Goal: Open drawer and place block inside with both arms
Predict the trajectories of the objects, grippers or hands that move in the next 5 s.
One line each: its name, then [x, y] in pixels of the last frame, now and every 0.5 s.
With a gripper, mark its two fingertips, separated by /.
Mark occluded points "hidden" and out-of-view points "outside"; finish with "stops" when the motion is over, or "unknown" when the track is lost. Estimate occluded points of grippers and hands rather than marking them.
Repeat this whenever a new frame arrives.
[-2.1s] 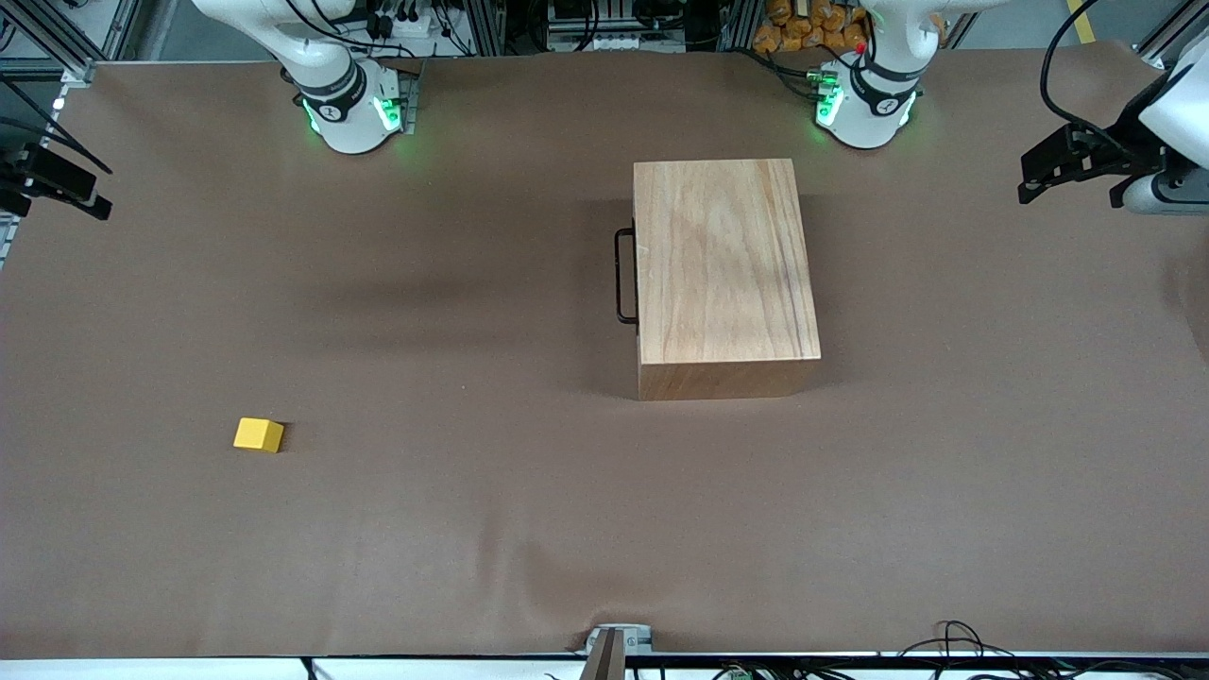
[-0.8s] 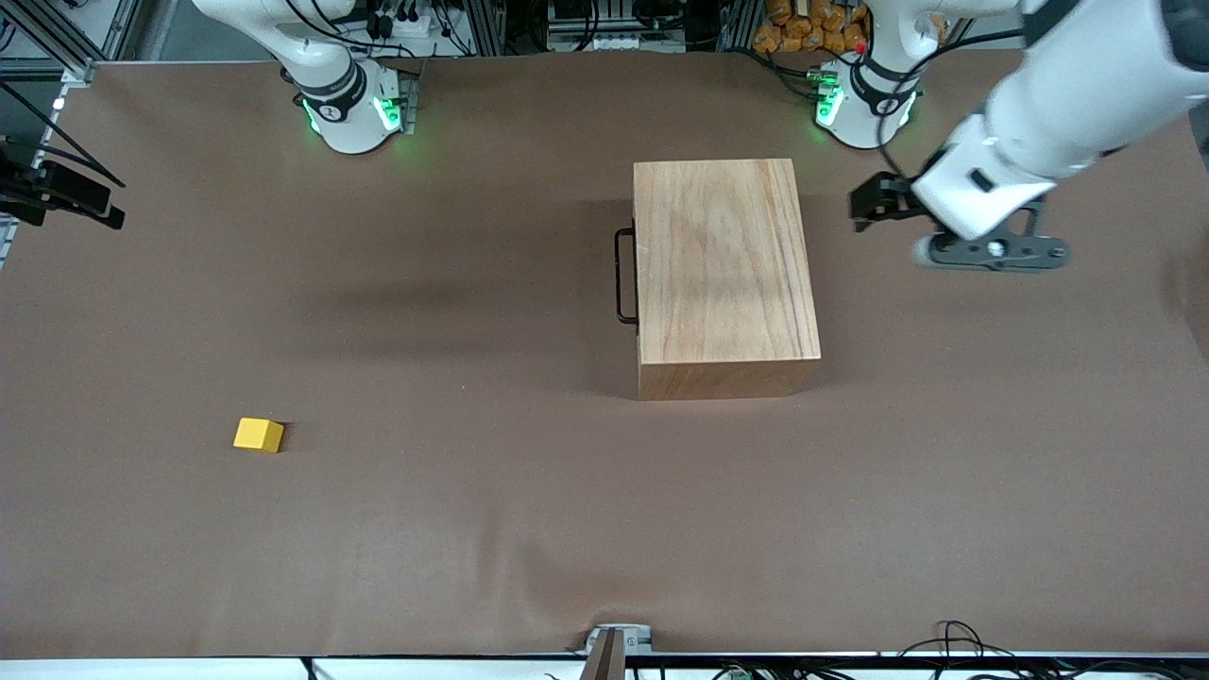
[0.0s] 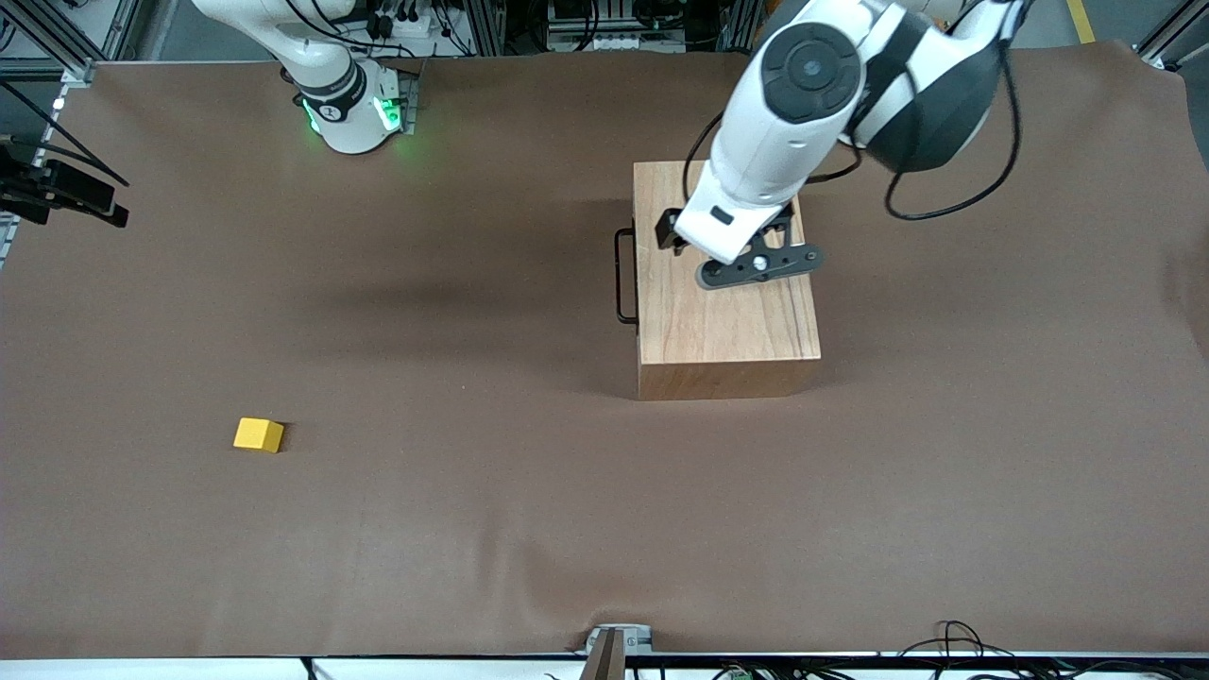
wooden drawer with black handle: [710, 278] [710, 278] [710, 278] [710, 278] [710, 278] [710, 278] [710, 278] [705, 278] [684, 278] [665, 278] [647, 278]
robot's left gripper: [679, 248]/[746, 237] [611, 251]/[673, 235] [562, 263]/[620, 248] [553, 270]/[607, 257] [561, 278]/[615, 269] [564, 280]/[617, 273] [568, 282]/[619, 276] [563, 280]/[613, 275] [537, 275]/[589, 273] [518, 275]/[570, 274] [503, 272]/[555, 272]

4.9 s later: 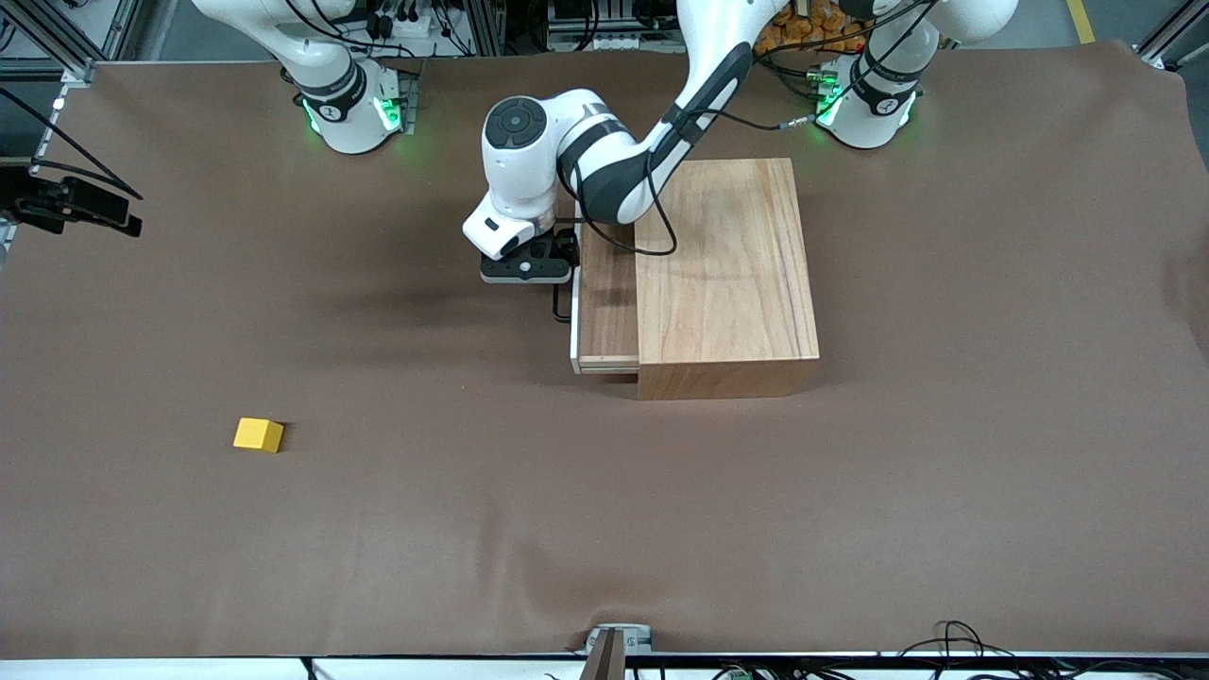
yellow block: [259, 434] [259, 434] [259, 434] [259, 434] [259, 434] [259, 434] [259, 434] [259, 434] [257, 434] [254, 432] [245, 410]
wooden drawer with black handle: [650, 278] [628, 278] stops
robot's left gripper: [504, 272]/[557, 272] [483, 268]/[536, 270] [464, 260]/[517, 265] [448, 247]/[503, 253] [468, 233]/[530, 235] [578, 237]/[647, 237] [737, 264]/[812, 265] [885, 246]/[968, 252] [1015, 239]/[1103, 245] [1029, 201]/[1113, 203] [1039, 196]/[1121, 196]
robot's right gripper: [65, 226]/[137, 229] [67, 227]/[138, 230] [68, 229]/[139, 231] [76, 243]/[146, 245] [105, 317]/[166, 312] [171, 389]/[222, 383] [197, 423]/[247, 416] [207, 435]/[255, 431] [218, 440]/[264, 436] [234, 440]/[261, 437] [234, 422]/[261, 416]

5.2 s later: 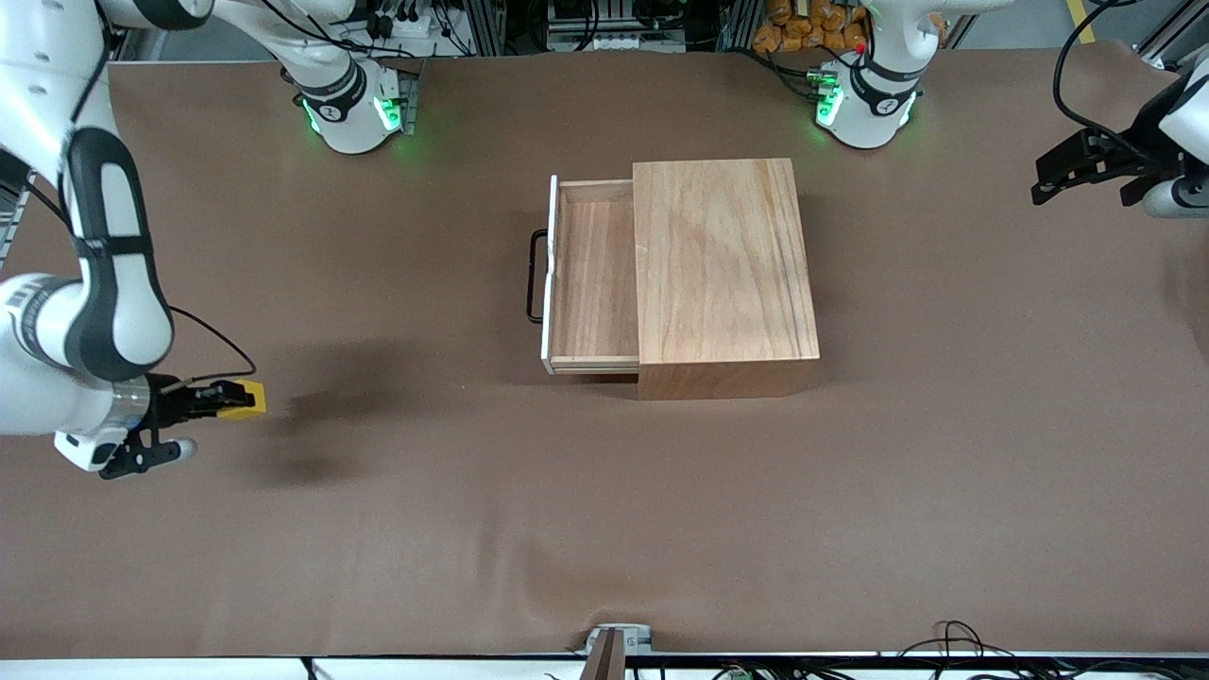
yellow block: [242, 400] [322, 350] [442, 311] [547, 279] [579, 276] [599, 274] stops
robot's right gripper: [222, 409]/[249, 400] [297, 361]/[329, 349] [443, 309]/[478, 301] [531, 275]/[567, 273] [575, 274]/[608, 272] [582, 276]/[613, 274] [566, 274]/[620, 276] [501, 282]/[558, 290] [363, 313]/[422, 318] [189, 295]/[252, 299] [63, 236]/[136, 234]

